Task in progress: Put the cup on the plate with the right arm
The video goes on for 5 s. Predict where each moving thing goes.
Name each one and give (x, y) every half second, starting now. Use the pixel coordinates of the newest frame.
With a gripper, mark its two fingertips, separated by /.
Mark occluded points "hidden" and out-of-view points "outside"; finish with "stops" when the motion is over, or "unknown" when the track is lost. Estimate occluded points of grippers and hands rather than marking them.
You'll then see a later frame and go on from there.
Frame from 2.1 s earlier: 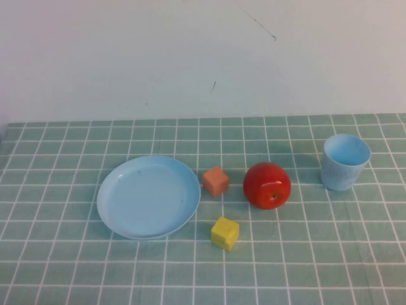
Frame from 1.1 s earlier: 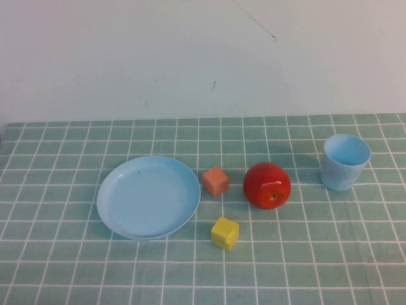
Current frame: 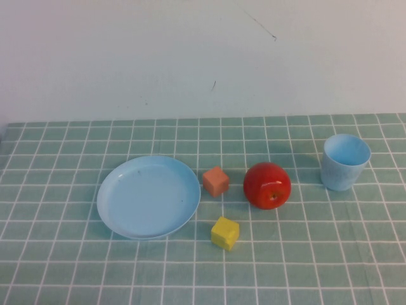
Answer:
light blue cup: (345, 162) (345, 162) (345, 162) (345, 162) (345, 162) (345, 162) (345, 162) (347, 160) (288, 137) (193, 143) (171, 183)
robot's right gripper: outside outside outside outside (399, 128)/(399, 128) (339, 128)/(341, 127) (329, 154)/(342, 147) (326, 168)/(330, 165) (293, 127)/(294, 126) (160, 160)/(161, 158) (164, 197)/(165, 195)

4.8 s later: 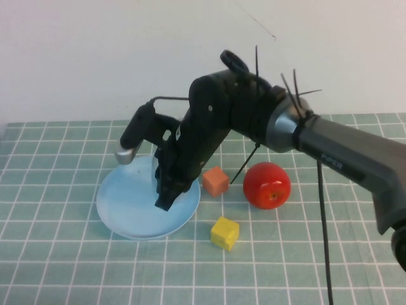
light blue cup: (173, 179) (167, 189) stops
robot's right gripper: (163, 191)/(164, 189) (162, 197)/(168, 184) (201, 98)/(201, 97) (324, 116)/(324, 116) (382, 170)/(382, 170) outside outside outside stops

